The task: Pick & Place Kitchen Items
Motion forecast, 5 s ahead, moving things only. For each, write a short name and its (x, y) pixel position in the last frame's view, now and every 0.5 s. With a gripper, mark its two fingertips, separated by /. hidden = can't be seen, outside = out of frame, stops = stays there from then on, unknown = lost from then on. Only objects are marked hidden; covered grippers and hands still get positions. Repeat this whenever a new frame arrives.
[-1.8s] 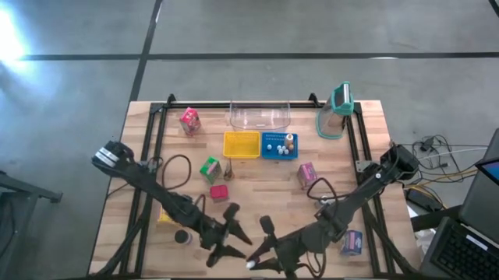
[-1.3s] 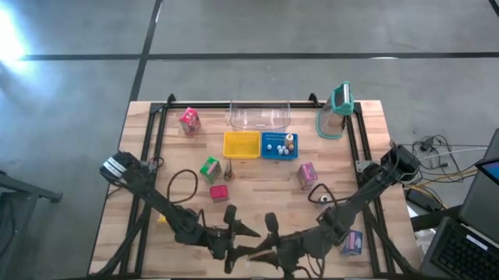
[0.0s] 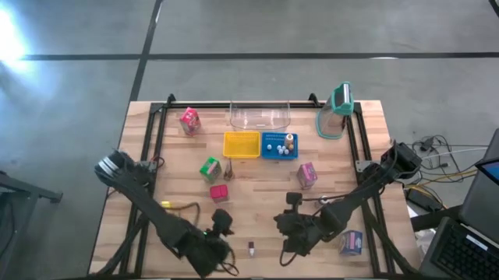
robot's left gripper: (234, 232)/(229, 242) (247, 240)/(250, 253) (251, 225)/(256, 237) (255, 229)/(261, 239) (264, 199)/(270, 206) (270, 203)/(275, 207) (273, 243)/(276, 246) (251, 256)/(255, 258) (247, 260)/(253, 263) (245, 259)/(256, 262) (247, 254)/(257, 256)
robot's right gripper: (274, 218)/(274, 218) (284, 201)/(284, 201) (286, 191)/(286, 191) (301, 176)/(301, 176) (329, 140)/(329, 140) (335, 132)/(335, 132) (337, 135)/(337, 135) stops

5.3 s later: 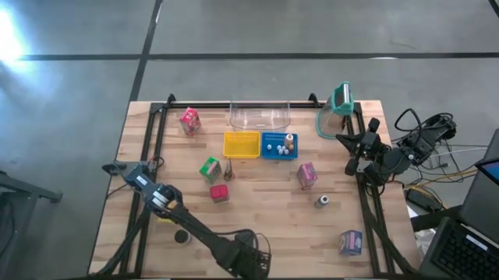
robot's left gripper: (248, 251)/(256, 253) (247, 247)/(256, 248) (247, 248)/(253, 249) (252, 236)/(256, 238) (258, 208)/(261, 212) (268, 201)/(268, 205) (262, 208)/(261, 212) stops
robot's right gripper: (336, 136)/(336, 136) (336, 136)/(336, 136) (336, 136)/(336, 136) (329, 155)/(329, 155) (312, 182)/(312, 182) (304, 195)/(304, 193) (288, 211)/(285, 203) (274, 219)/(270, 209) (269, 216)/(266, 208) stops

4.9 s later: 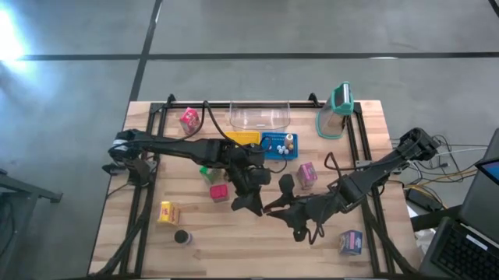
small dark red bottle with white cap: (265, 211) (266, 211) (282, 207) (289, 195) (293, 187) (295, 185) (296, 185) (296, 185) (296, 185) (296, 184) (285, 165)
robot's left gripper: (263, 211)/(262, 214) (264, 207)/(262, 214) (263, 175)/(263, 186) (277, 174)/(278, 186) (281, 175)/(282, 187) (290, 179)/(291, 190) (291, 180)/(292, 191) (291, 180)/(292, 190) (291, 183)/(291, 188) (291, 182)/(291, 187) (282, 162)/(283, 166)
robot's right gripper: (267, 213)/(266, 208) (268, 213)/(267, 208) (285, 210)/(284, 205) (293, 195)/(293, 190) (297, 187)/(297, 182) (297, 187)/(297, 182) (297, 187)/(297, 182) (297, 187)/(297, 182) (297, 187)/(297, 182) (297, 188)/(297, 181) (311, 180)/(311, 171)

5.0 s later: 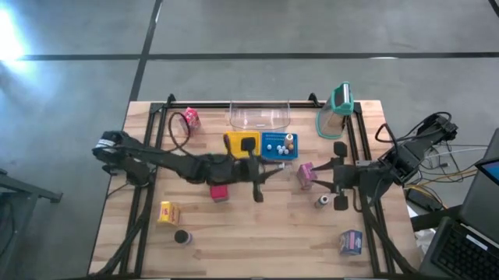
small dark red bottle with white cap: (285, 165) (278, 140) (271, 137) (270, 137) hidden hidden hidden hidden hidden hidden hidden
robot's left gripper: (282, 162)/(283, 166) (270, 135)/(270, 139) (267, 132)/(268, 135) (270, 130)/(271, 134) (273, 134)/(273, 138) (271, 139)/(272, 142) (270, 143)/(271, 146) (267, 147)/(267, 150) (269, 147)/(270, 150) (267, 150)/(268, 153) (267, 150)/(267, 154)
robot's right gripper: (311, 180)/(311, 171) (317, 174)/(317, 169) (327, 165)/(327, 165) (336, 159)/(336, 159) (336, 158)/(336, 158) (335, 160)/(335, 160) stops

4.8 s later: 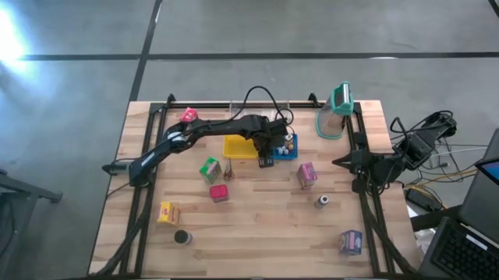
robot's left gripper: (267, 151)/(267, 153) (268, 150)/(269, 153) (269, 150)/(269, 154) (269, 150)/(270, 154) (269, 150)/(270, 154) (269, 149)/(270, 154) (269, 148)/(270, 155) (271, 142)/(272, 149) (272, 152)/(273, 158) (273, 171)/(273, 176) (283, 182)/(283, 187)
robot's right gripper: (332, 163)/(332, 163) (332, 163)/(332, 163) (332, 163)/(332, 163) (332, 163)/(332, 163) (332, 163)/(332, 163) (332, 163)/(332, 163) (332, 163)/(332, 163) (332, 163)/(332, 163) (329, 166)/(329, 166) (331, 186)/(331, 184) (338, 203)/(339, 194)

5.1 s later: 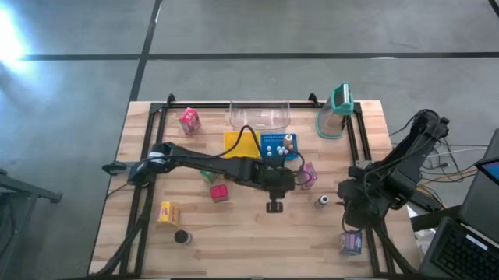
brown spice bottle with silver cap: (321, 202) (321, 202) (321, 202) (321, 202) (321, 202) (320, 202) (317, 202) (304, 196) (291, 172) (282, 152) (279, 145)
robot's left gripper: (286, 185)/(286, 190) (290, 192)/(290, 197) (285, 186)/(285, 191) (284, 185)/(284, 191) (284, 185)/(284, 191) (284, 186)/(284, 191) (282, 184)/(282, 189) (267, 177)/(268, 182) (262, 178)/(262, 183) stops
robot's right gripper: (337, 203)/(338, 194) (331, 204)/(333, 195) (328, 202)/(329, 193) (323, 205)/(325, 196) (323, 202)/(325, 196) (323, 200)/(323, 198) (322, 201)/(322, 199) (310, 194)/(310, 192) (297, 167)/(297, 166) (284, 148)/(284, 146) (280, 136)/(280, 134)

